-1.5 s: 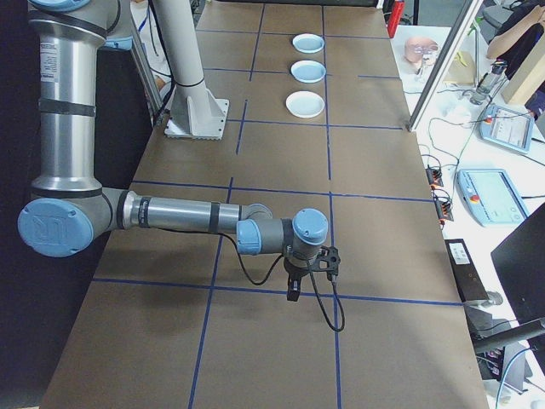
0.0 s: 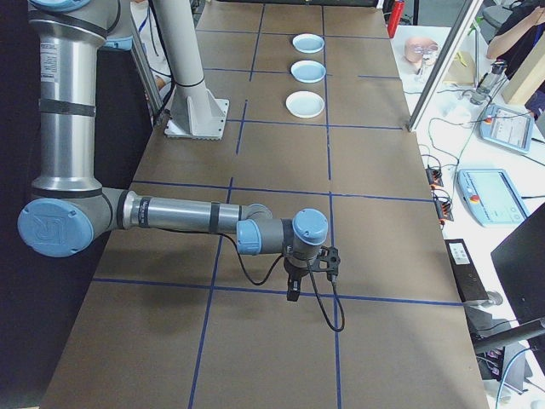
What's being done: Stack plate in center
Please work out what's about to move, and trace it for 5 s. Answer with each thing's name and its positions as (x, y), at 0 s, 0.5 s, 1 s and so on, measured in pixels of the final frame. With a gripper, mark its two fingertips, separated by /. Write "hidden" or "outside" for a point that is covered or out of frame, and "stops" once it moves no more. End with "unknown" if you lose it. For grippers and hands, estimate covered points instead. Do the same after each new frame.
right gripper: outside outside (311, 25)/(311, 21) (311, 28)/(311, 24) (312, 32)/(312, 29) (312, 36)/(312, 33) (310, 38)/(310, 35) (309, 39)/(309, 36) (311, 37)/(311, 35) (314, 34)/(314, 32) (316, 32)/(316, 30)

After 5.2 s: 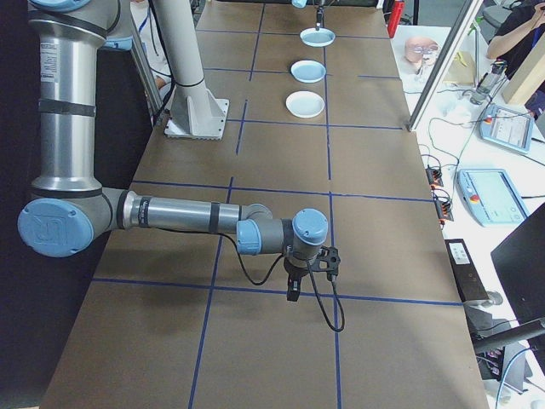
light blue plate: (318, 37) (317, 50) (316, 59) (315, 61) (313, 64) (311, 66) (310, 67) stops
right gripper: (318, 31)/(318, 29) (317, 43)/(317, 41) (315, 51)/(315, 49) (314, 54)/(314, 52) (313, 56)/(313, 55) (312, 58)/(312, 56) (312, 59)/(312, 57) (313, 60)/(313, 58) (317, 62)/(317, 59) (321, 64)/(321, 60) (316, 78)/(316, 73)

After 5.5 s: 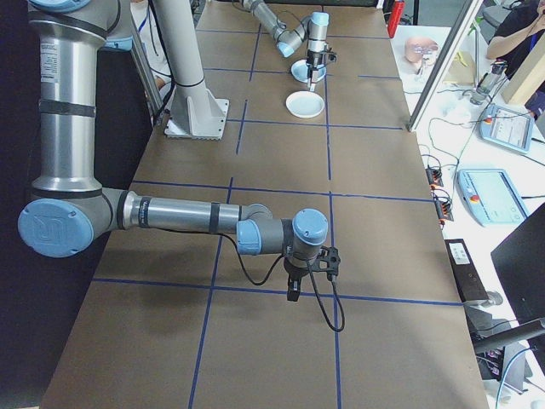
white plate: (305, 104) (305, 104) (306, 106) (306, 95) (307, 80) (307, 65) (311, 58) (313, 58) (314, 61) (313, 64) (310, 66)
right gripper: (311, 91)/(311, 87) (306, 96)/(306, 92) (306, 96)/(306, 93) (307, 85)/(307, 82) (307, 70)/(307, 68) (307, 56)/(307, 54) (308, 48)/(308, 47) (310, 48)/(310, 47) (312, 51)/(312, 49) (312, 53)/(312, 51) (310, 56)/(310, 53)

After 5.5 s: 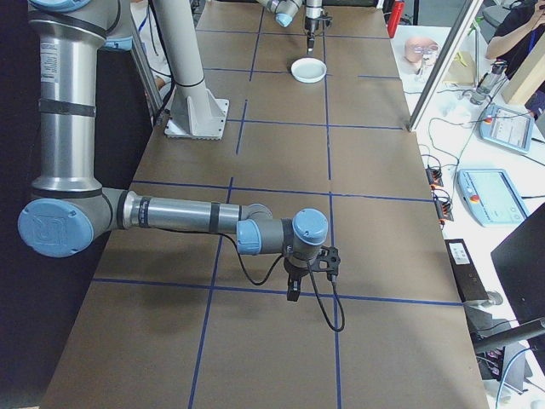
right gripper: (309, 58)/(309, 55) (313, 47)/(313, 43) (316, 38)/(316, 33) outside outside outside outside outside outside outside outside

